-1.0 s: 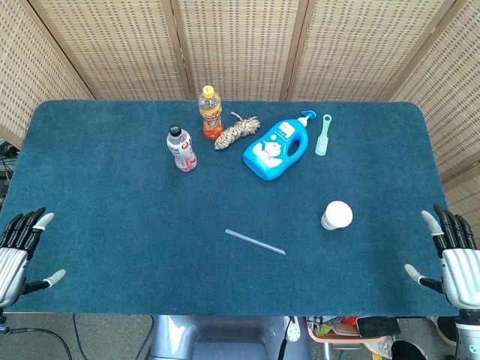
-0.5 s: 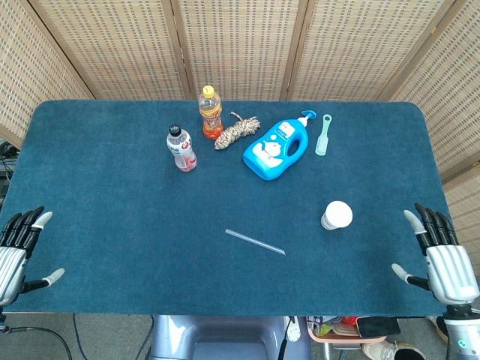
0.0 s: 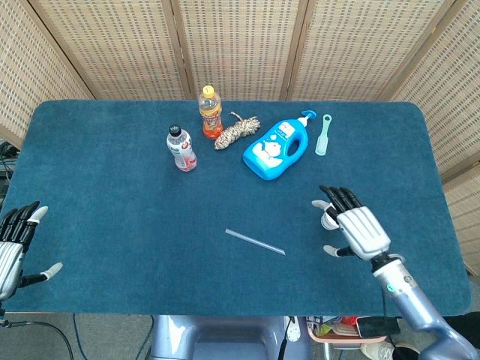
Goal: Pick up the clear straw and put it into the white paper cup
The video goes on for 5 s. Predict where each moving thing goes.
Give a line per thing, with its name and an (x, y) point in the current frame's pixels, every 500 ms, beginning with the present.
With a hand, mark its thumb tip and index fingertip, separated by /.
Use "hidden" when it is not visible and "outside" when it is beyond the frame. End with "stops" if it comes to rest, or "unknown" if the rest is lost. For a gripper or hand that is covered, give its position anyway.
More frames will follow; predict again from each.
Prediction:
clear straw: (256, 242) (256, 242) (256, 242) (254, 244) (251, 249) (249, 253) (249, 254) (249, 249) (249, 233) (275, 200) (322, 193)
left robot hand: (61, 265)/(47, 208) (61, 260)/(47, 203) stops
right robot hand: (325, 247)/(313, 202) (281, 241)/(271, 212) (251, 246)/(247, 227) (242, 249)/(239, 233) (235, 258)/(232, 244) (234, 262)/(230, 250) (235, 259)/(231, 250) (235, 256)/(233, 251) (234, 240)/(232, 235) (258, 200)/(256, 195) (313, 188)/(313, 182)

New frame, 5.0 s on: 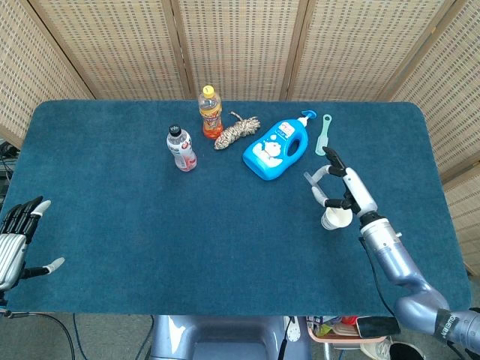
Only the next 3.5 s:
clear straw: (322, 193) (335, 202) (331, 202) (330, 204) (329, 206) (332, 210) stops
right robot hand: (313, 188)/(313, 182) (328, 196)/(327, 190) (325, 197)/(324, 192) (323, 199)/(322, 193) (322, 203)/(322, 196) (319, 211)/(324, 193) (329, 222)/(336, 173) (361, 244)/(362, 191)

